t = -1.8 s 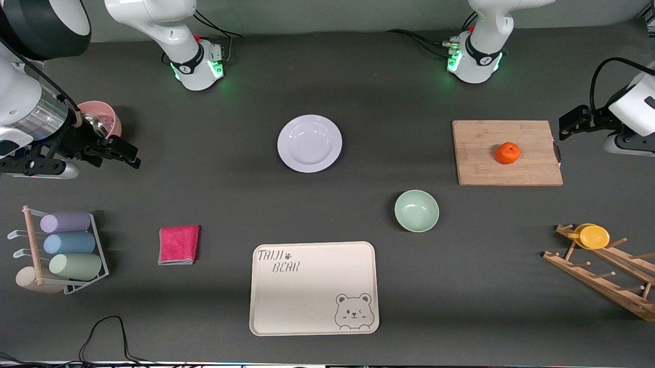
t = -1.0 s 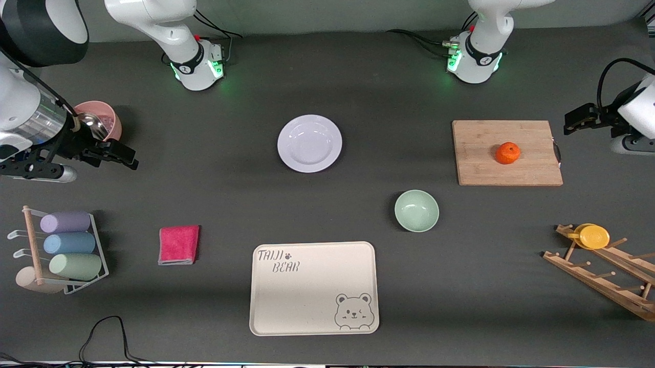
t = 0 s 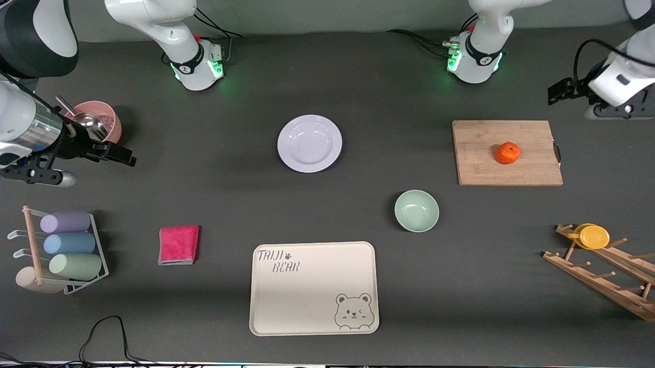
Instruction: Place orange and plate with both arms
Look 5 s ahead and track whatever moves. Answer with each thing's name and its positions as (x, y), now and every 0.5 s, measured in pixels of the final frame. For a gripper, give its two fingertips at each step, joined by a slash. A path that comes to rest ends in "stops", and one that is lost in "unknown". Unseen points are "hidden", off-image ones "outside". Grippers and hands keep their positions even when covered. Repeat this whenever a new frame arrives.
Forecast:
orange: (508, 153) (508, 153) (508, 153) (507, 154) (507, 154) (509, 154) (537, 148) (577, 134) (525, 140) hidden hidden
robot's left gripper: (551, 102)/(588, 102) (526, 133)/(559, 134) (510, 143)/(538, 143) (499, 146)/(525, 147) (496, 146)/(522, 147) (500, 147)/(517, 147) (524, 142)/(544, 142) (567, 124)/(592, 123) (524, 132)/(549, 130) (397, 134)/(420, 129) (327, 129)/(348, 124)
robot's right gripper: (102, 159)/(134, 163) (136, 157)/(157, 161) (173, 163)/(187, 164) (192, 168)/(200, 166) (203, 166)/(209, 164) (207, 159)/(211, 158) (199, 161)/(201, 155) (211, 164)/(215, 159) (218, 167)/(224, 162) (218, 167)/(223, 161) (216, 163)/(221, 155)

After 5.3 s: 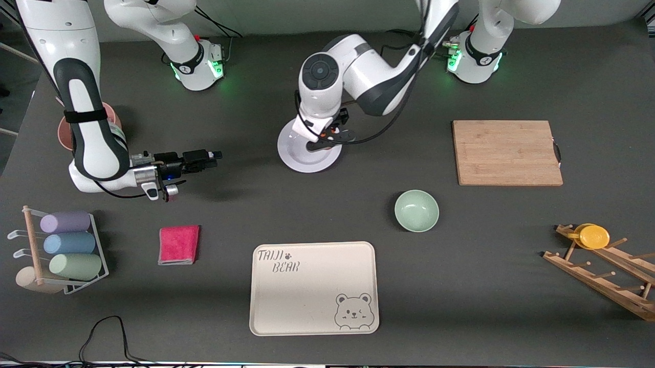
orange: hidden (310, 143) (310, 143) (310, 143) (310, 143) (310, 143) (310, 143) (310, 143) (313, 145) (319, 148) (320, 153)
robot's left gripper: (312, 133)/(330, 128) (301, 139)/(317, 134) (299, 138)/(316, 134) (300, 141)/(326, 133) (361, 156)/(394, 148) (468, 175)/(504, 167) (536, 162)/(575, 157) (546, 142)/(586, 137) (545, 140)/(585, 136) (552, 142)/(594, 138) (554, 145)/(596, 141)
robot's right gripper: (217, 162)/(222, 155) (220, 160)/(225, 152) (226, 161)/(229, 153) (241, 160)/(247, 152) (254, 159)/(260, 151) (267, 157)/(273, 149) (274, 158)/(280, 149) (279, 157)/(284, 151) (291, 154)/(295, 150) stops

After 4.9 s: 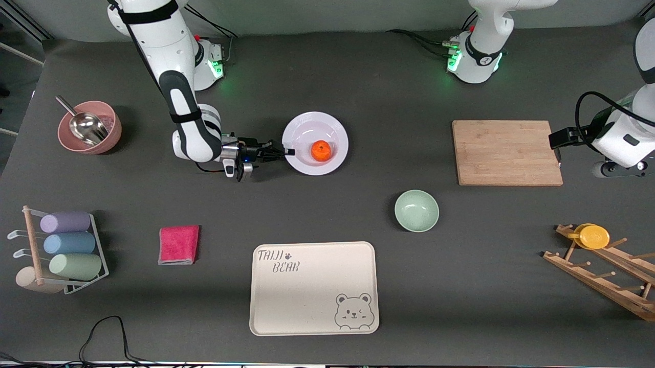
orange: (321, 150) (316, 159) (310, 189) (309, 241) (309, 276) (314, 285) stops
pale lavender plate: (315, 143) (310, 151) (304, 181) (303, 232) (303, 266) (307, 275) stops
robot's right gripper: (294, 153)/(294, 152) (292, 157)/(292, 156) (275, 188)/(276, 187) (274, 243)/(275, 243) (274, 276)/(274, 275) (282, 282)/(283, 282) (283, 282)/(284, 282) (285, 282)/(291, 280) (261, 287)/(280, 275) (234, 279)/(255, 263) (156, 228)/(185, 217)

